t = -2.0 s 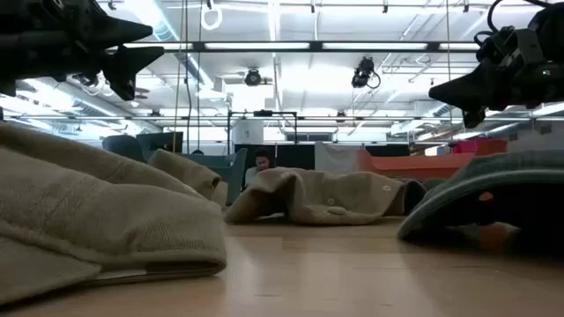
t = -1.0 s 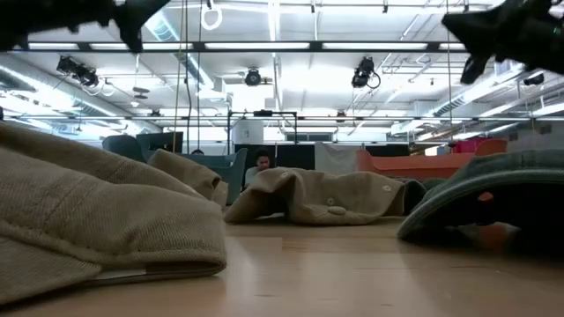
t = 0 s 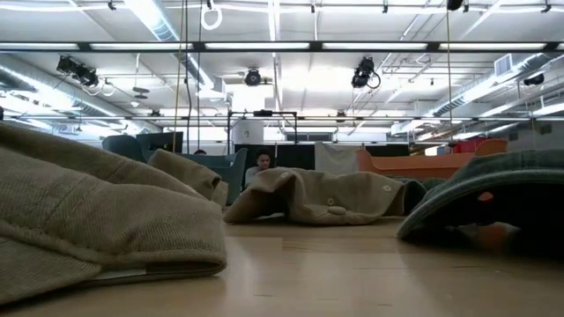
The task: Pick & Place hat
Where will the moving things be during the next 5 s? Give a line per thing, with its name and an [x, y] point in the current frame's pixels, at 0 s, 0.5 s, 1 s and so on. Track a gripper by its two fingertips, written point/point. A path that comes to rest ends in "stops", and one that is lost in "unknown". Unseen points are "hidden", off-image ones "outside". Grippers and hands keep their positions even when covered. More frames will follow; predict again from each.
tan baseball cap: [317, 197] [317, 197] [317, 197] [317, 197] [317, 197] [317, 192] [327, 176] [374, 134] [421, 93] [437, 104] [442, 147]
robot's left gripper: outside [221, 14]/outside [227, 38]/[230, 15] stops
robot's right gripper: outside outside [358, 0]/[350, 26] [351, 103]/[347, 120] [325, 173]/[322, 174] [325, 193]/[325, 192] [314, 150]/[314, 150] [360, 83]/[360, 83] [419, 56]/[419, 56] [432, 84]/[432, 84] [433, 137]/[433, 137]

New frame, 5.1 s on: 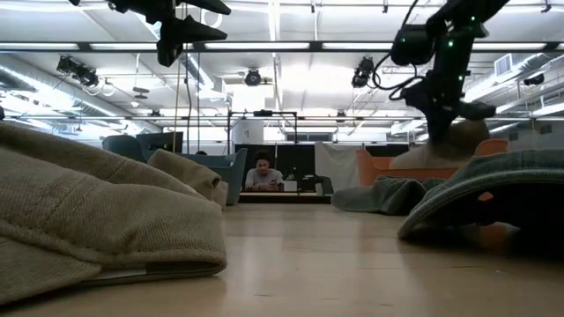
dark green baseball cap: [397, 195] [393, 196] [393, 196] [393, 196] [393, 196] [392, 197] [398, 190] [376, 133] [331, 65] [313, 58] [305, 70]
robot's left gripper: [227, 36]/[230, 13] [227, 36]/[230, 13] [227, 37]/[231, 13] [227, 37]/[231, 13] [227, 37]/[231, 13] [227, 37]/[231, 13] [227, 37]/[231, 13] [227, 42]/[232, 18] [228, 45]/[235, 21] [238, 39]/[244, 14] [245, 44]/[250, 22]
robot's right gripper: [434, 142]/[434, 142] [449, 173]/[444, 170] [445, 149]/[436, 144] [403, 82]/[397, 85] [388, 121]/[382, 122] [388, 187]/[380, 181] [383, 191]/[382, 191] [353, 120]/[353, 120] [312, 40]/[312, 40] [297, 50]/[297, 50] [295, 52]/[295, 52]

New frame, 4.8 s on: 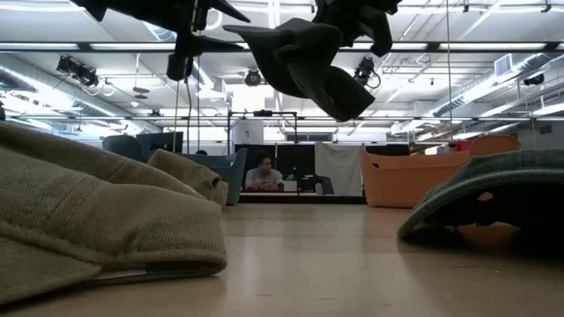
dark green baseball cap: [306, 67] [302, 76] [248, 94] [195, 113] [169, 138] [157, 157] stops
robot's left gripper: [244, 47]/[250, 22] [248, 34]/[248, 32] [228, 34]/[229, 33] [169, 72]/[170, 71] [152, 101]/[153, 101] [143, 135]/[148, 133] [150, 130]/[166, 117] [162, 53]/[173, 39] [177, 14]/outside [11, 49]/outside outside
robot's right gripper: [295, 51]/[295, 51] [296, 53]/[294, 51] [325, 57]/[324, 52] [331, 52]/[329, 48] stops

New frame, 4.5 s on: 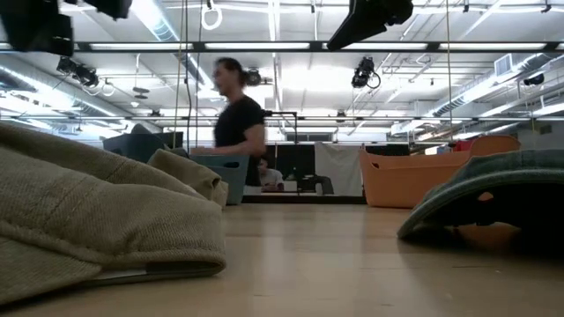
dark green baseball cap: hidden hidden hidden [42, 144] [112, 116] [182, 88] [203, 117] [202, 151] [203, 154] [203, 153] [210, 156]
robot's left gripper: [11, 49]/outside outside outside outside [100, 10]/[100, 9] [183, 49]/[183, 49] [201, 110]/[201, 110] [189, 142]/[189, 142] [192, 145]/[192, 145] [189, 143]/[189, 143] [209, 148]/[209, 148]

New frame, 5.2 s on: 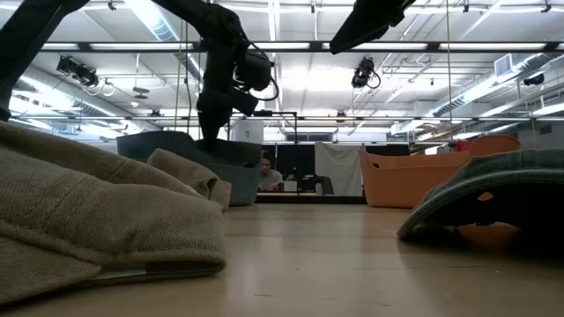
dark green baseball cap: [502, 201] [502, 201] [502, 201] [502, 201] [502, 201] [499, 206] [480, 195] [394, 144] [292, 109] [279, 109] [262, 110]
robot's left gripper: [208, 151]/[208, 151] [200, 157]/[200, 156] [227, 90]/[228, 84] [219, 26]/[218, 15] [182, 15]/outside [182, 80]/[172, 61] [182, 105]/[174, 85] [201, 84]/[206, 53] [232, 80]/[242, 51] [245, 80]/[252, 67] [245, 71]/[246, 70]
robot's right gripper: [331, 49]/[331, 53] [333, 51]/[333, 54] [364, 60]/[362, 70] [439, 54]/[433, 74] [504, 84]/[495, 116] [527, 177]/[520, 189] [516, 195]/[516, 196] [347, 106]/[348, 107] [288, 84]/[288, 84] [281, 81]/[282, 82] [283, 76]/[287, 82]

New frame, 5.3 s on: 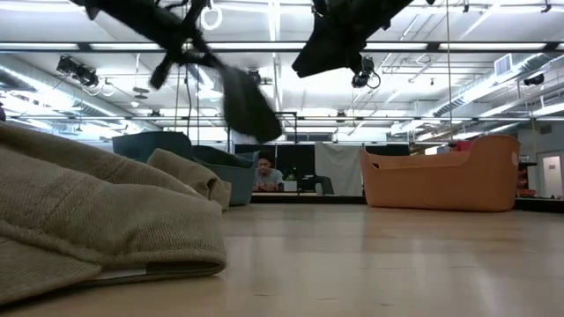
dark green baseball cap: [209, 162] [192, 163] [190, 163] hidden hidden hidden hidden hidden hidden hidden hidden
dark green baseball cap: [248, 105] [225, 125] [214, 135] [211, 131] [209, 129] [210, 130] [215, 133] stops
blue plastic basket: [185, 172] [172, 172] stops
robot's left gripper: [224, 69]/[225, 68] [211, 87]/[211, 86] [199, 104]/[201, 102] [195, 106]/[206, 96] [199, 102]/[207, 95] [199, 102]/[206, 95] [195, 104]/[208, 92] [213, 50]/[218, 39] [229, 85]/[230, 84] [216, 102]/[216, 101] [194, 90]/[194, 90]
robot's right gripper: [294, 69]/[298, 75] [299, 76]/[303, 81] [299, 76]/[303, 81] [283, 55]/[287, 61] [250, 62]/[250, 63] [207, 91]/[207, 91] [218, 103]/[218, 103] [220, 104]/[220, 104] [218, 101]/[218, 101] [234, 91]/[234, 91] [264, 58]/[264, 58]

